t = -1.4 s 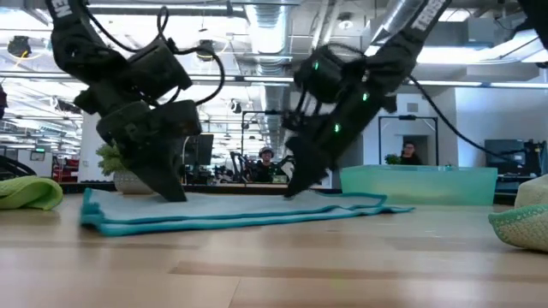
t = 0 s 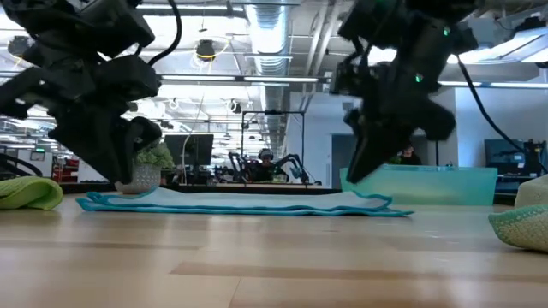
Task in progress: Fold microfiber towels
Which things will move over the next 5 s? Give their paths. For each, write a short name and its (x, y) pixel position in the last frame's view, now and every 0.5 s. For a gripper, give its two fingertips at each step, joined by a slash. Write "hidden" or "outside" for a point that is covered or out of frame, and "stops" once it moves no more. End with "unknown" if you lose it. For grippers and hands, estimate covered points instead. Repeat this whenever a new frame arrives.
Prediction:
light blue microfiber towel with teal trim: (244, 204) (244, 204) (244, 204) (244, 204) (244, 204) (244, 204) (244, 204) (244, 204) (245, 202) (250, 198) (260, 199)
robot's left gripper: (128, 183)/(119, 182) (113, 195)/(96, 196) (119, 187)/(101, 189) (116, 189)/(98, 192) (118, 188)/(100, 191) (118, 189)/(101, 191) (117, 189)/(100, 192) (120, 189)/(103, 192) (119, 187)/(118, 187) (130, 133)/(130, 133) (133, 124)/(133, 124)
robot's right gripper: (352, 182)/(349, 181) (369, 196)/(364, 192) (375, 184)/(370, 182) (404, 196)/(393, 191) (404, 194)/(389, 187) (394, 194)/(378, 188) (392, 207)/(377, 200) (388, 205)/(381, 202) (381, 196)/(380, 196) (386, 153)/(386, 153) (392, 155)/(392, 155)

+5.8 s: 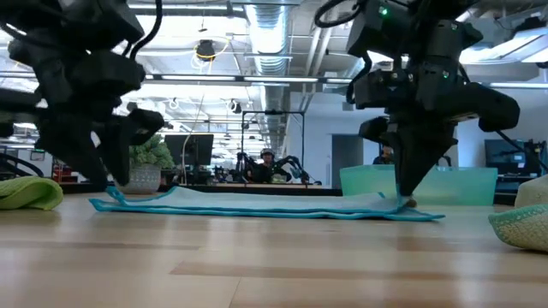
robot's left gripper: (126, 185)/(108, 187) (136, 195)/(113, 200) (132, 207)/(123, 210) (132, 202)/(124, 204) (126, 198)/(106, 201) (130, 190)/(110, 192) (143, 190)/(125, 194) (145, 171)/(125, 172) (131, 199)/(106, 203) (134, 191)/(109, 194) (127, 196)/(104, 199)
robot's right gripper: (405, 193)/(404, 193) (402, 190)/(402, 190) (408, 184)/(400, 183) (427, 180)/(406, 179) (427, 180)/(402, 177) (418, 176)/(394, 174) (415, 192)/(394, 188) (411, 198)/(394, 193) stops

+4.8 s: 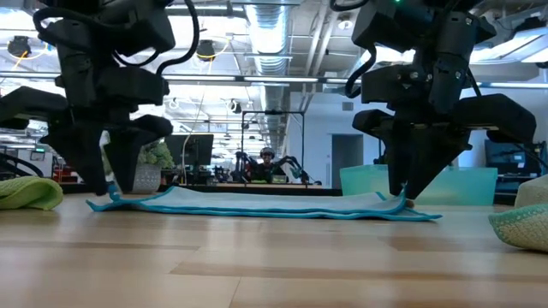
light blue microfiber towel with teal trim: (264, 204) (264, 204) (264, 204) (264, 204) (266, 202) (268, 200) (271, 198) (275, 189) (277, 187) (276, 190) (278, 193)
robot's left gripper: (127, 193)/(103, 195) (133, 194)/(111, 197) (127, 195)/(117, 196) (136, 192)/(136, 192) (159, 176)/(159, 176) (153, 150)/(153, 150) (146, 153)/(146, 153) (173, 146)/(173, 146) (187, 141)/(187, 141) (161, 147)/(161, 147) (159, 142)/(159, 142)
robot's right gripper: (410, 198)/(394, 193) (410, 198)/(394, 193) (410, 198)/(394, 193) (402, 195)/(400, 195) (400, 196)/(400, 196) (402, 163)/(402, 163) (401, 156)/(401, 156) (386, 155)/(386, 155) (387, 148)/(387, 148) (408, 137)/(408, 137) (411, 151)/(411, 151)

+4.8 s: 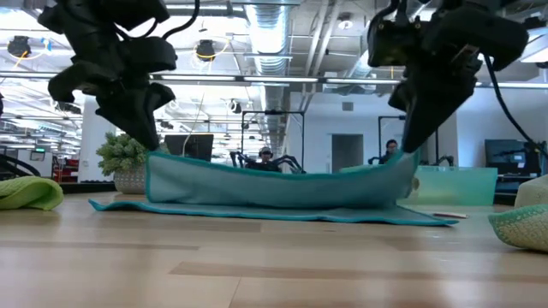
light blue microfiber towel with teal trim: (276, 193) (281, 192) (289, 202) (293, 210) (284, 208) (274, 205) (272, 205) (267, 205) (238, 204) stops
robot's left gripper: (155, 149)/(155, 149) (152, 136)/(152, 136) (138, 178)/(138, 178) (118, 168)/(104, 165) (191, 167)/(189, 167) (178, 206)/(178, 206) (197, 150)/(197, 150) (187, 211)/(187, 211) (158, 161)/(158, 161) (144, 211)/(144, 211) (199, 130)/(199, 130)
robot's right gripper: (408, 150)/(408, 150) (427, 143)/(427, 143) (456, 203)/(456, 203) (464, 206)/(453, 210) (415, 151)/(405, 156) (389, 210)/(389, 210) (340, 165)/(340, 165) (358, 198)/(358, 197) (319, 201)/(320, 201) (307, 201)/(307, 201) (285, 150)/(286, 149)

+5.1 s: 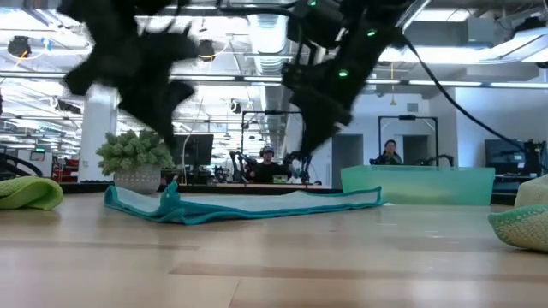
light blue microfiber towel with teal trim: (238, 205) (225, 207) (212, 209) (199, 211) (187, 213) (188, 213) (194, 212) (203, 212) (207, 211) (207, 211) (202, 212)
robot's left gripper: (177, 149)/(177, 149) (137, 208)/(137, 208) (160, 156)/(160, 156) (109, 203)/(109, 203) (76, 217)/(76, 217) (91, 172)/(91, 172) (99, 169)/(99, 169) (57, 204)/(57, 204) (65, 172)/(57, 172) (86, 217)/outside (62, 238)/(18, 248)
robot's right gripper: (299, 158)/(299, 158) (340, 202)/(340, 202) (314, 163)/(314, 163) (259, 143)/(259, 143) (243, 204)/(243, 204) (293, 184)/(293, 184) (284, 136)/(284, 137) (305, 211)/(305, 211) (314, 145)/(310, 145) (333, 196)/(315, 185) (311, 204)/(297, 193)

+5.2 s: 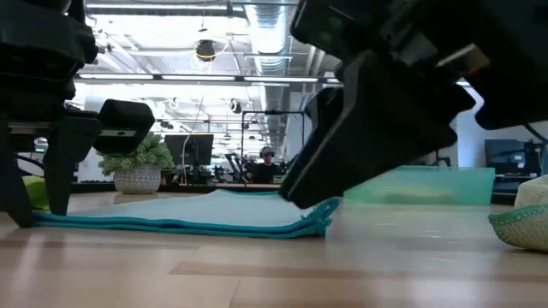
light blue microfiber towel with teal trim: (199, 212) (197, 212) (197, 212) (205, 171) (214, 130) (240, 163) (270, 184) (278, 169) (281, 145) (283, 121) (287, 140)
robot's left gripper: (61, 239)/(35, 245) (66, 239)/(42, 245) (60, 241)/(47, 244) (93, 178)/(93, 178) (46, 85)/(46, 85) (148, 82)/(147, 82) (212, 131)/(212, 131) (245, 117)/(245, 117) (257, 80)/(257, 80) (241, 61)/(241, 61) (208, 130)/(208, 130)
robot's right gripper: (300, 205)/(286, 197) (310, 222)/(293, 210) (315, 264)/(311, 258) (323, 208)/(322, 208) (314, 14)/(314, 15) (346, 66)/(346, 66) (358, 150)/(358, 150) (348, 118)/(348, 118) (322, 90)/(322, 90) (313, 55)/(313, 55) (348, 114)/(348, 114)

